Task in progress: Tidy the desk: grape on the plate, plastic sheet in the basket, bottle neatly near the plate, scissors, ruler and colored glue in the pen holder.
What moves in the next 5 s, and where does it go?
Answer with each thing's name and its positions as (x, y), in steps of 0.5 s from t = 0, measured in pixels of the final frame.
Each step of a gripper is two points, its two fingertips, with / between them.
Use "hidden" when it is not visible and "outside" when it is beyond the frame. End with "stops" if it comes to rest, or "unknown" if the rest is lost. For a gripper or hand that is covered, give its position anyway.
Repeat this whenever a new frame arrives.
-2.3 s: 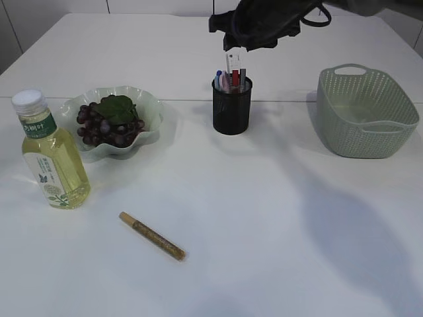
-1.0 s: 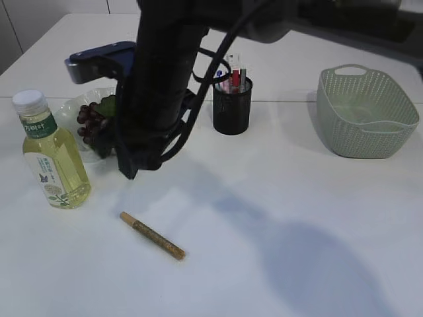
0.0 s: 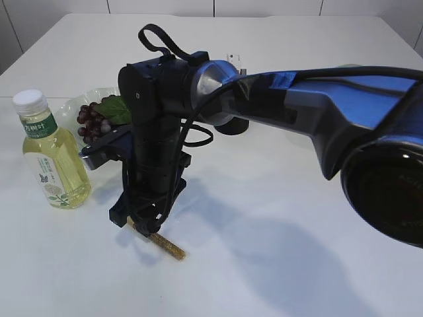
robot's right gripper: (142, 230)/(159, 212) (136, 240)/(154, 222) (135, 236)/(153, 219) (135, 240)/(153, 223) (135, 240)/(152, 223) (135, 240)/(152, 223) (136, 240)/(153, 222) (138, 241)/(155, 224) (138, 242)/(155, 224) (143, 237)/(152, 228) (149, 232)/(151, 230)

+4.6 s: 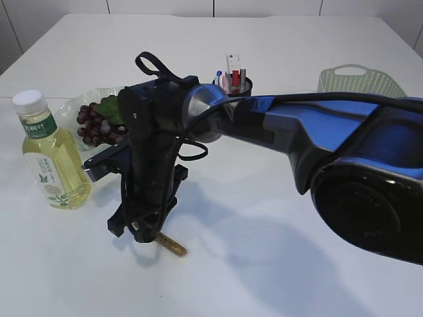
gold glitter glue pen: (155, 234) (156, 233) (187, 228) (218, 216) (243, 162) (239, 61) (237, 43) (236, 46) (234, 49) (230, 90) (229, 98)
robot's right gripper: (146, 235)/(151, 230) (151, 230)/(153, 227) (172, 222)/(175, 220) (206, 219)/(209, 217) (244, 160)/(247, 158) (246, 58)/(249, 57) (240, 27)/(243, 27) (233, 38)/(236, 37) (230, 44)/(235, 43) (224, 49)/(241, 45) (229, 31)/(248, 29)

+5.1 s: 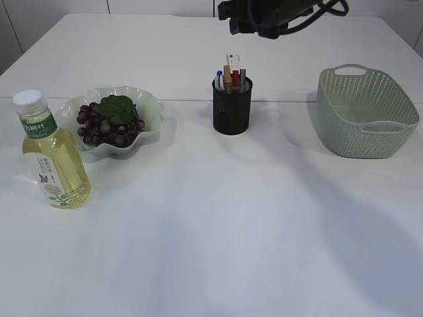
robot's right gripper: (233, 26)/(253, 24) (268, 25)/(294, 23) outside outside outside stops

